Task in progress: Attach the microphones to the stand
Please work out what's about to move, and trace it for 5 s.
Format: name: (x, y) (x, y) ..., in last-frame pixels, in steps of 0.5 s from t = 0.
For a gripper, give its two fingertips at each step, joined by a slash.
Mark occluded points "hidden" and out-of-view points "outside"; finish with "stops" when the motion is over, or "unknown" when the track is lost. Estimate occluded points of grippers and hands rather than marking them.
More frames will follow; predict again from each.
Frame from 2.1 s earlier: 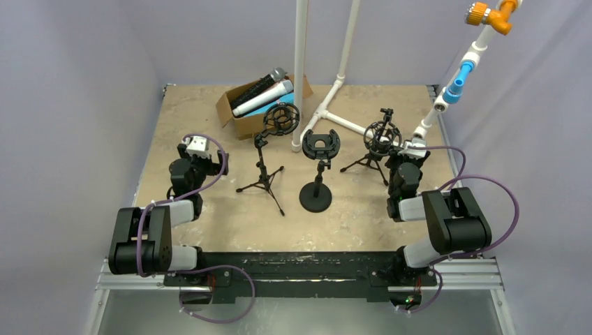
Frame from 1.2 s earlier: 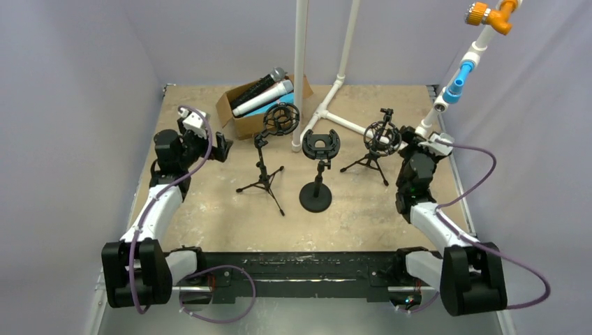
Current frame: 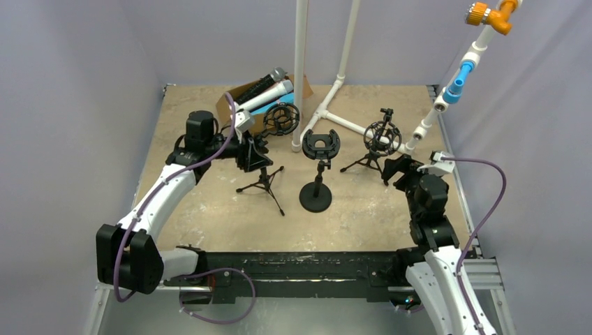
tall black tripod stand with shock mount: (267, 157) (254, 149) (216, 132) (204, 129) (198, 128) stops
short black tripod stand with shock mount: (375, 148) (375, 148) (375, 148) (374, 149) (374, 149) (375, 150) (383, 148) (385, 149) stops
robot's left gripper: (268, 151)/(273, 161) (259, 146)/(260, 148) (211, 129)/(213, 131) (193, 121)/(195, 123) (160, 113)/(188, 124) (149, 101)/(180, 108) (191, 108)/(216, 121) (205, 121)/(227, 135) (208, 123)/(230, 138) (215, 133)/(236, 149) (225, 149)/(244, 166)
robot's right gripper: (387, 160)/(410, 168) (391, 144)/(417, 149) (389, 139)/(416, 143) (376, 128)/(403, 131) (373, 122)/(400, 123) (370, 120)/(392, 119) (381, 120)/(400, 119) (386, 121)/(416, 121) (339, 115)/(370, 107) (296, 156)/(317, 143) (314, 141)/(316, 140)

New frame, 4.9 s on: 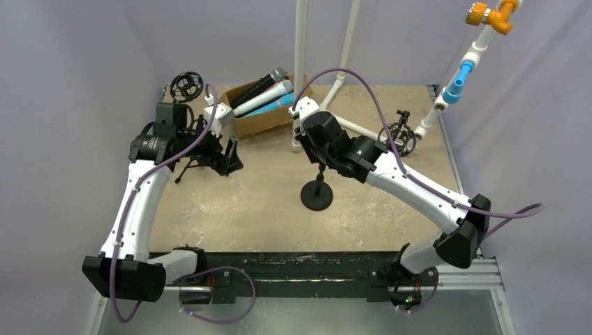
black round-base microphone stand: (319, 169) (334, 147) (340, 127) (341, 121) stops
open cardboard box: (264, 107) (264, 107) (264, 107) (264, 107) (264, 107) (264, 107) (260, 113) (253, 122) (246, 130) stops
black microphone with silver head: (258, 88) (258, 88) (258, 88) (258, 88) (258, 88) (259, 88) (253, 95) (243, 107) (233, 119) (232, 120) (232, 130)
white microphone: (264, 98) (264, 98) (264, 98) (264, 98) (264, 98) (264, 98) (261, 104) (254, 114) (248, 123) (246, 123) (247, 129)
blue microphone: (270, 106) (270, 106) (270, 106) (270, 106) (270, 106) (271, 106) (268, 112) (262, 121) (257, 130) stops
robot's left gripper: (223, 148)/(243, 165) (233, 144)/(252, 162) (235, 136)/(254, 153) (238, 117)/(258, 135) (240, 113)/(255, 127) (243, 115)/(249, 122) (245, 131)/(246, 132) (249, 145)/(266, 152) (217, 130)/(241, 140) (207, 138)/(231, 149) (203, 143)/(227, 154)
robot's right gripper: (309, 145)/(312, 143) (326, 121)/(328, 119) (326, 104)/(329, 103) (331, 94)/(341, 94) (329, 85)/(350, 84) (317, 106)/(336, 102) (292, 144)/(309, 139) (277, 160)/(295, 155) (250, 143)/(266, 141) (249, 148)/(261, 147) (265, 149)/(265, 149)

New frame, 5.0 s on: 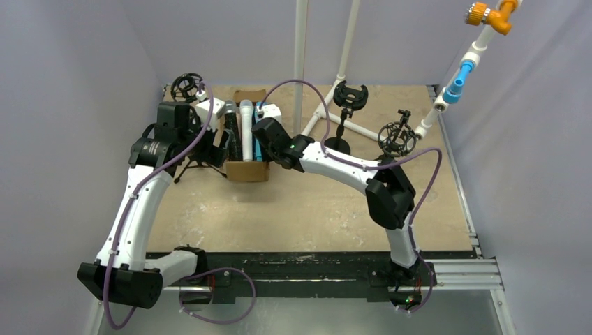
open cardboard box: (247, 136) (273, 169) (285, 182) (275, 181) (253, 186) (253, 186) (253, 186) (253, 186) (253, 186) (252, 187) (244, 191)
black microphone with silver head: (232, 131) (259, 168) (273, 184) (259, 181) (237, 185) (237, 185) (236, 185) (235, 185) (239, 179) (274, 165) (295, 196)
white microphone: (247, 130) (273, 164) (287, 178) (274, 177) (251, 181) (251, 181) (251, 181) (251, 181) (251, 181) (250, 182) (243, 186)
blue microphone: (259, 130) (287, 162) (301, 175) (289, 175) (265, 180) (265, 180) (265, 180) (265, 180) (265, 180) (265, 182) (258, 189)
robot's left gripper: (203, 143)/(227, 154) (206, 143)/(229, 155) (222, 153)/(242, 166) (235, 182)/(253, 192) (220, 183)/(239, 192) (221, 192)/(235, 198) (215, 186)/(232, 192) (204, 178)/(223, 185) (206, 184)/(224, 191) (220, 185)/(233, 192) (221, 185)/(222, 185)
robot's right gripper: (267, 150)/(267, 150) (302, 179)/(302, 179) (313, 194)/(316, 193) (298, 196)/(299, 196) (268, 204)/(277, 200) (248, 176)/(258, 173) (231, 185)/(243, 182) (227, 183)/(240, 179) (231, 177)/(237, 176) (275, 153)/(283, 153) (289, 189)/(297, 189)

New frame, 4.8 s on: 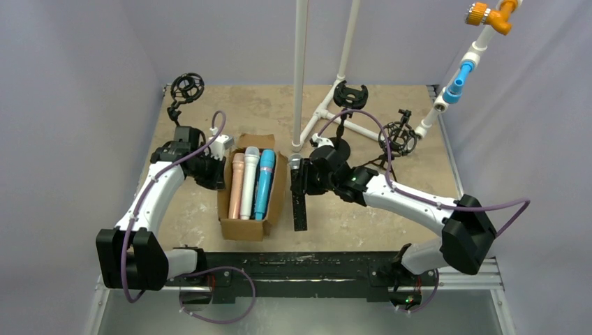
open cardboard box: (250, 188) (233, 196) (229, 195) stops
black microphone with silver head: (298, 192) (289, 203) (278, 200) (268, 199) (263, 199) stops
white microphone: (249, 183) (232, 192) (228, 191) (226, 191) (226, 191) (224, 191) (222, 190) (224, 180) (264, 183) (282, 194) (279, 198)
blue microphone: (264, 184) (246, 200) (243, 197) (241, 196) (242, 196) (242, 196) (241, 193) stops
peach microphone: (236, 186) (219, 189) (214, 189) (212, 190) stops
robot's left gripper: (225, 187)/(225, 187) (209, 182)/(210, 183) (200, 185)/(201, 185) (199, 186)/(200, 186) stops
robot's right gripper: (293, 187)/(301, 187) (285, 196)/(293, 197) (275, 191)/(284, 191) (270, 176)/(282, 176) (228, 185)/(240, 183) (219, 189)/(231, 187) (212, 187)/(222, 187) (220, 177)/(227, 178) (271, 167)/(278, 167) (281, 193)/(289, 193) (270, 183)/(283, 184)

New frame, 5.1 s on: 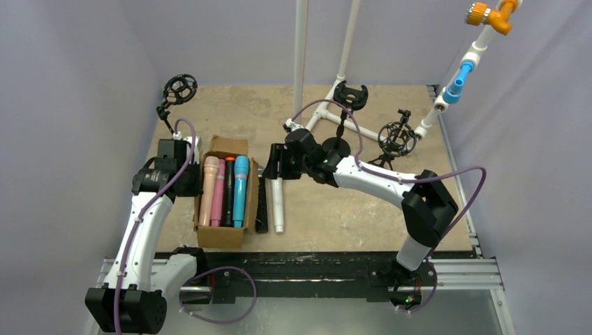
blue microphone: (240, 192) (240, 192) (241, 192) (237, 190) (231, 183) (275, 188) (290, 192) (286, 196) (288, 196) (294, 197) (299, 197)
robot's right gripper: (263, 175)/(276, 174) (233, 183)/(246, 180) (236, 187)/(249, 184) (233, 188)/(243, 185) (227, 175)/(234, 174) (278, 165)/(285, 165) (292, 193)/(299, 192) (275, 185)/(291, 185) (224, 170)/(239, 167) (223, 190)/(237, 186) (221, 189)/(230, 187)

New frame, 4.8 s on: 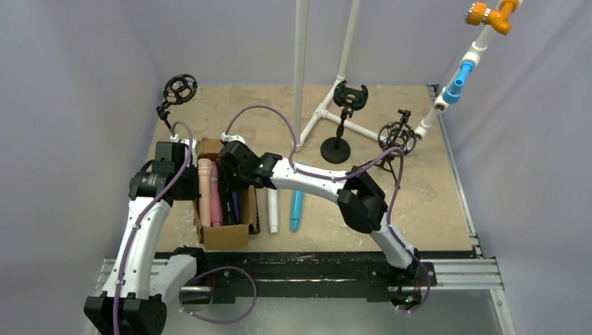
blue microphone: (298, 197) (302, 197) (306, 198) (313, 199) (320, 201) (326, 203) (332, 205) stops
peach microphone: (205, 192) (204, 193) (204, 193) (204, 193) (204, 194) (204, 194) (204, 194) (205, 193) (206, 191) (208, 187) (270, 185)
black microphone with orange end: (227, 192) (255, 175) (311, 187) (351, 203) (357, 204) stops
robot's right gripper: (222, 190)/(229, 188) (223, 175)/(232, 173) (318, 175)/(327, 174) (348, 196)/(357, 194) (341, 191)/(362, 186) (277, 174)/(296, 168) (217, 190)/(234, 183) (198, 191)/(214, 185) (197, 195)/(209, 191) (203, 182)/(209, 180) (265, 174)/(271, 173)

